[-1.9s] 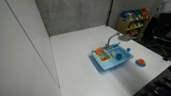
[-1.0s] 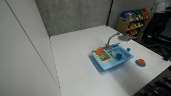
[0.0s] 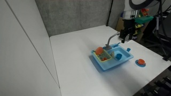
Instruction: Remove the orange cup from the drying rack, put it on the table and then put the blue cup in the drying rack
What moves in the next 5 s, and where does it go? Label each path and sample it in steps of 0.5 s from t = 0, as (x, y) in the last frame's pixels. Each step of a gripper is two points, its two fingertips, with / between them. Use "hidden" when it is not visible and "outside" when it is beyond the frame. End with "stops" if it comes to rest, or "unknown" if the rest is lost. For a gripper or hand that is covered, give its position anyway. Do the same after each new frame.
gripper: (131, 40)/(124, 43) (121, 42)/(114, 45) (118, 45)/(110, 47) (117, 48)/(109, 50) (117, 48)/(109, 50) (116, 50)/(108, 52) (112, 53)/(105, 55) (112, 55)/(105, 57) (111, 56)/(104, 59) (110, 56)/(103, 59) (109, 56)/(102, 59)

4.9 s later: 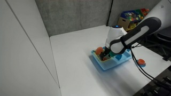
small orange cup: (104, 59) (104, 59) (105, 59) (105, 56) (105, 52) (109, 48) (117, 48) (125, 47) (132, 46) (137, 46) (139, 47)
gripper: (109, 56)/(102, 59) (108, 58)/(102, 60) (106, 58)/(103, 60) (106, 56)/(103, 57) (106, 52)/(103, 53) (111, 48)/(108, 49) (119, 46)/(116, 47) (127, 47)/(123, 47) (135, 46)/(131, 46) (141, 47)/(136, 47) (142, 48)/(137, 48)

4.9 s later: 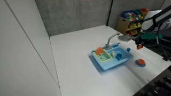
small orange cup: (139, 47) (138, 47) (137, 47) (139, 48) (141, 50) (142, 52) (143, 54) (141, 55) (139, 55) (137, 54) (135, 52)
gripper: (142, 48)/(138, 47) (139, 48)/(135, 48) (139, 48)/(135, 48) (141, 49)/(137, 48) (144, 51)/(140, 50) (146, 53)/(142, 53) (145, 55)/(141, 54) (146, 54)/(140, 54) (148, 54)/(139, 53) (148, 54)/(139, 52) (145, 54)/(137, 51)

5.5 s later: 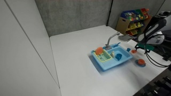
small orange cup: (134, 51) (133, 51) (132, 49) (131, 47) (130, 45) (130, 45) (131, 44) (131, 43) (130, 44) stops
gripper: (144, 54)/(136, 51) (143, 53)/(136, 50) (142, 52)/(135, 48) (141, 51)/(134, 48) (141, 50)/(134, 47) (138, 50)/(131, 47) (137, 50)/(130, 47) (139, 50)/(132, 47) (139, 51)/(131, 48) stops

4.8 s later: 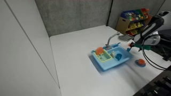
small blue cup: (129, 50) (129, 50) (129, 50) (129, 50) (130, 50) (130, 50) (130, 47) (131, 46) (134, 45) (132, 46) (127, 49)
gripper: (138, 51)/(131, 49) (138, 51)/(130, 49) (137, 52)/(130, 49) (136, 52)/(130, 50) (133, 52)/(131, 51) (132, 51)/(131, 50) (132, 47)/(132, 47) (133, 46)/(132, 46) (136, 45)/(135, 45) (134, 46)/(134, 46) (129, 49)/(128, 49)

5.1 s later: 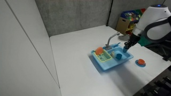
small blue cup: (125, 50) (124, 50) (122, 51) (117, 54) (114, 57) (114, 58) (114, 59) (113, 59) (112, 59) stops
gripper: (127, 49)/(126, 49) (126, 50)/(126, 50) (124, 50)/(123, 50) (119, 53)/(118, 53) (116, 57)/(115, 57) (115, 58)/(115, 58) (116, 58)/(115, 58) (114, 58)/(114, 58) (114, 58)/(113, 58) (114, 58)/(113, 59) (116, 56)/(111, 58)

